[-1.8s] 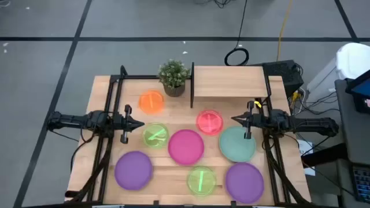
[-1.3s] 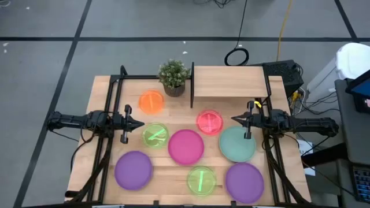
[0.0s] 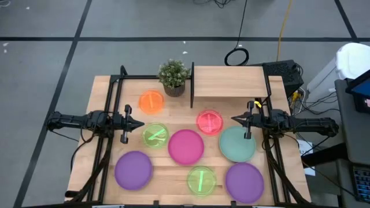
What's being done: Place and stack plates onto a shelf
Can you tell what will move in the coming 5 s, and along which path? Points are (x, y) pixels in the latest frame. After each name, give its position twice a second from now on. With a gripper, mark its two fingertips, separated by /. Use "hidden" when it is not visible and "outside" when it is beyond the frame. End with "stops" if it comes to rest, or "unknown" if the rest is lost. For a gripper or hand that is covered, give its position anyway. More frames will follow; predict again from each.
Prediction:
robot's left gripper: (144, 124)/(144, 125) (144, 124)/(144, 125) (144, 124)/(144, 125) (144, 124)/(144, 125) (144, 124)/(144, 125) (144, 124)/(144, 125) (144, 124)/(144, 125) (144, 124)/(144, 125) (144, 124)/(144, 125) (142, 122)/(142, 122) (137, 116)/(137, 116)
robot's right gripper: (231, 118)/(231, 118) (231, 118)/(231, 118) (231, 118)/(231, 118) (231, 118)/(231, 118) (231, 118)/(231, 118) (231, 122)/(231, 122) (236, 115)/(236, 115) (238, 110)/(238, 110) (232, 111)/(232, 111) (231, 113)/(231, 113) (230, 116)/(230, 116)

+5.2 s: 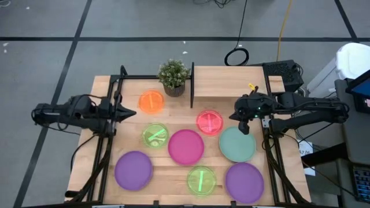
robot's left gripper: (138, 113)/(138, 113) (150, 117)/(150, 117) (164, 133)/(164, 133) (169, 136)/(169, 137) (171, 138)/(171, 138) (171, 143)/(171, 143) stops
robot's right gripper: (229, 118)/(229, 118) (230, 125)/(230, 125) (232, 133)/(232, 133) (234, 144)/(234, 143) (241, 154)/(241, 150) (249, 160)/(248, 155) (255, 156)/(253, 152) (249, 156)/(248, 154) (247, 154)/(247, 154) (242, 156)/(242, 156) (238, 157)/(238, 157)

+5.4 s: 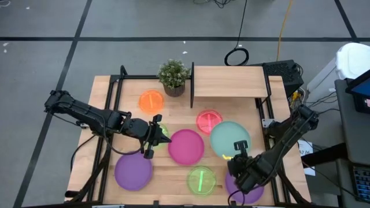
teal plate: (230, 140) (232, 125) (230, 103) (239, 88) (245, 80) (246, 81) stops
robot's right gripper: (236, 158)/(236, 158) (235, 144)/(235, 144) (234, 122)/(234, 122) (240, 103)/(240, 103) (247, 99)/(247, 99) (248, 97)/(248, 97) (247, 97)/(247, 97) (247, 97)/(247, 97) stops

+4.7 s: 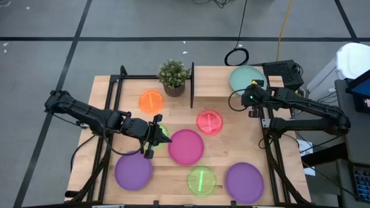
robot's left gripper: (172, 141)/(172, 141) (172, 141)/(172, 141) (172, 141)/(172, 141) (171, 144)/(171, 144) (169, 153)/(169, 154) (166, 145)/(166, 146) (161, 141)/(161, 141) (156, 138)/(157, 140) (159, 146)/(159, 149) (157, 148)/(157, 151) (155, 147)/(155, 151)
robot's right gripper: (248, 97)/(248, 96) (248, 97)/(249, 92) (244, 105)/(246, 98) (233, 115)/(235, 108) (221, 140)/(220, 132) (219, 146)/(218, 139) (221, 152)/(219, 144) (218, 146)/(217, 138) stops

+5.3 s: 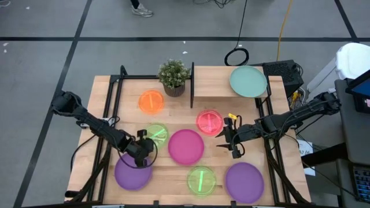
translucent green plate: (156, 135) (156, 135) (156, 133) (155, 132) (157, 131) (164, 126) (176, 110) (188, 99) (203, 83) (214, 76) (214, 76)
robot's left gripper: (152, 148)/(152, 151) (150, 145)/(149, 148) (150, 144)/(150, 147) (149, 144)/(149, 145) (151, 145)/(151, 145) (158, 138)/(158, 138) (169, 122)/(169, 122) (180, 111)/(180, 111) (196, 97)/(196, 97) (209, 89)/(209, 89) (212, 88)/(212, 88)
robot's right gripper: (216, 145)/(215, 137) (216, 145)/(215, 137) (216, 145)/(215, 137) (216, 145)/(215, 137) (215, 142)/(214, 134) (215, 142)/(214, 134) (216, 143)/(216, 136) (222, 144)/(223, 137) (223, 145)/(224, 139) (224, 147)/(225, 141) (226, 150)/(226, 144)

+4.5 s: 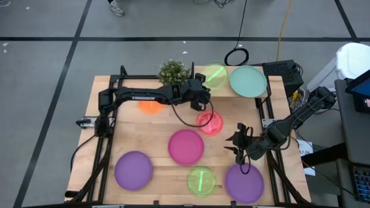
robot's left gripper: (209, 89)/(209, 89) (212, 88)/(212, 88) (210, 89)/(210, 89) (208, 90)/(208, 90) (208, 88)/(208, 90) (209, 90)/(209, 92) (204, 89)/(204, 92) (174, 98)/(175, 101) (160, 113)/(161, 116) (157, 118)/(158, 121) (157, 118)/(158, 121)
robot's right gripper: (224, 147)/(225, 141) (226, 150)/(226, 144) (226, 150)/(227, 144) (226, 150)/(227, 145) (226, 150)/(226, 145) (226, 150)/(226, 145) (226, 149)/(226, 144) (223, 141)/(225, 136) (214, 108)/(217, 104) (215, 74)/(215, 74) (211, 71)/(211, 71)

